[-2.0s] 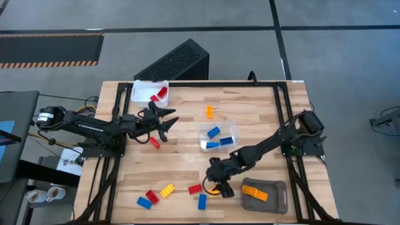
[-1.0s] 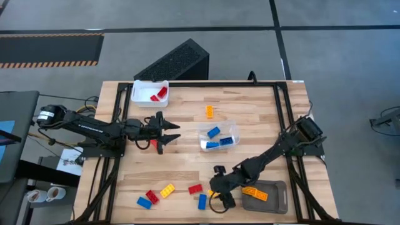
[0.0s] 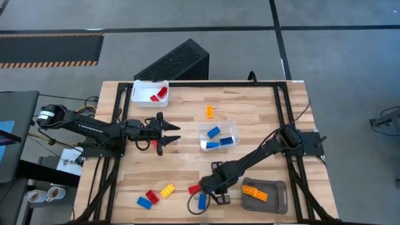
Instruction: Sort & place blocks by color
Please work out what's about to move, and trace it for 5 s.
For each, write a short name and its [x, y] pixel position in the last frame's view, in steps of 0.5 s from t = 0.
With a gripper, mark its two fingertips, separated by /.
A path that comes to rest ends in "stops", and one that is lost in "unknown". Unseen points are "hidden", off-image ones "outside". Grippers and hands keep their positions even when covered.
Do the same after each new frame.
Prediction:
robot's left gripper: [180, 129]/[181, 136] [181, 136]/[180, 143] [180, 141]/[179, 148] [180, 141]/[179, 148] [180, 139]/[179, 146] [180, 139]/[179, 146] [170, 139]/[170, 146] [150, 134]/[151, 141] [153, 134]/[151, 142] [158, 138]/[154, 147] [157, 144]/[155, 147]
robot's right gripper: [217, 189]/[216, 184] [231, 188]/[231, 181] [249, 197]/[250, 189] [256, 196]/[258, 190] [254, 199]/[259, 189] [251, 197]/[255, 186] [226, 175]/[229, 163] [204, 169]/[204, 155] [201, 167]/[202, 153] [204, 173]/[204, 159] [203, 170]/[203, 156]

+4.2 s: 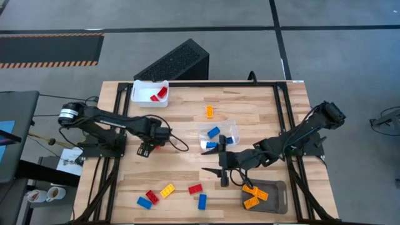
red block: [154, 142] hidden hidden hidden [159, 93] [160, 95] stops
robot's left gripper: [154, 136]/[150, 145] [156, 141]/[153, 148] [162, 141]/[162, 143] [164, 96]/[165, 98] [160, 90]/[161, 91] [158, 86]/[162, 91] [156, 87]/[159, 93] [154, 109]/[154, 116] [154, 109]/[156, 116] [157, 112]/[158, 119] [157, 112]/[158, 119]
robot's right gripper: [202, 169]/[202, 154] [204, 173]/[204, 158] [202, 167]/[202, 153] [201, 169]/[201, 155] [200, 169]/[199, 155] [199, 167]/[200, 154] [197, 136]/[202, 126] [201, 102]/[209, 97] [206, 104]/[214, 99] [202, 107]/[210, 102] [205, 112]/[213, 107]

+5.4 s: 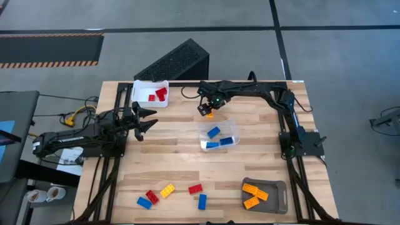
orange block: [209, 112] [209, 112] [209, 112] [209, 112] [209, 112] [210, 112] [212, 111] [211, 117] [224, 140] [239, 166] [251, 187]
robot's right gripper: [207, 112]/[215, 108] [204, 111]/[212, 107] [203, 114]/[211, 108] [206, 109]/[206, 108] [203, 108]/[215, 100] [203, 113]/[213, 107] [209, 116]/[216, 112] [208, 115]/[211, 111] [234, 168]/[236, 161] [248, 196]/[252, 190] [257, 194]/[260, 190]

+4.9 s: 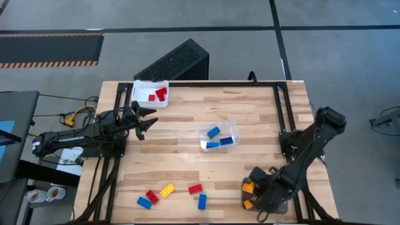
robot's right gripper: [255, 193]/[259, 188] [256, 197]/[261, 191] [253, 195]/[260, 187] [251, 193]/[259, 186] [253, 195]/[261, 188] [238, 188]/[244, 180] [208, 172]/[210, 160] [202, 182]/[199, 170] [200, 192]/[194, 181] [193, 197]/[189, 185] [193, 196]/[190, 184]

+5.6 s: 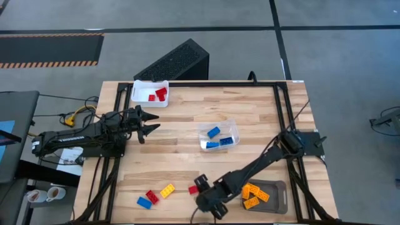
robot's right gripper: [206, 207]/[199, 196] [205, 203]/[198, 193] [207, 200]/[198, 191] [205, 199]/[197, 190] [210, 201]/[201, 193] [209, 207]/[199, 200] [209, 206]/[200, 199] [209, 204]/[205, 201] [208, 184]/[205, 179] [209, 155]/[207, 149] [213, 137]/[213, 129]

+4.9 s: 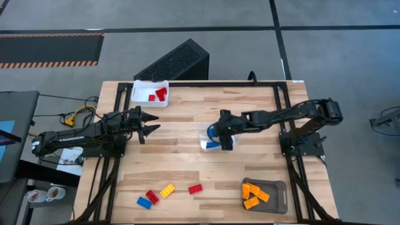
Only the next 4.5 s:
red block: [152, 197] [152, 197] [152, 197] [152, 197] [152, 197] [154, 189] [151, 172] [151, 171] [157, 149] [159, 126]
robot's left gripper: [159, 118]/[160, 125] [160, 124]/[160, 131] [159, 142]/[155, 150] [153, 177]/[149, 184] [157, 185]/[152, 195] [158, 176]/[154, 187] [152, 159]/[148, 171] [150, 160]/[146, 171] [155, 159]/[155, 163] [155, 107]/[157, 110]
robot's right gripper: [214, 137]/[214, 130] [211, 138]/[212, 127] [207, 142]/[210, 132] [206, 148]/[208, 137] [206, 150]/[208, 139] [207, 150]/[209, 139] [208, 150]/[210, 139] [207, 150]/[209, 139] [207, 149]/[209, 138] [204, 145]/[207, 134]

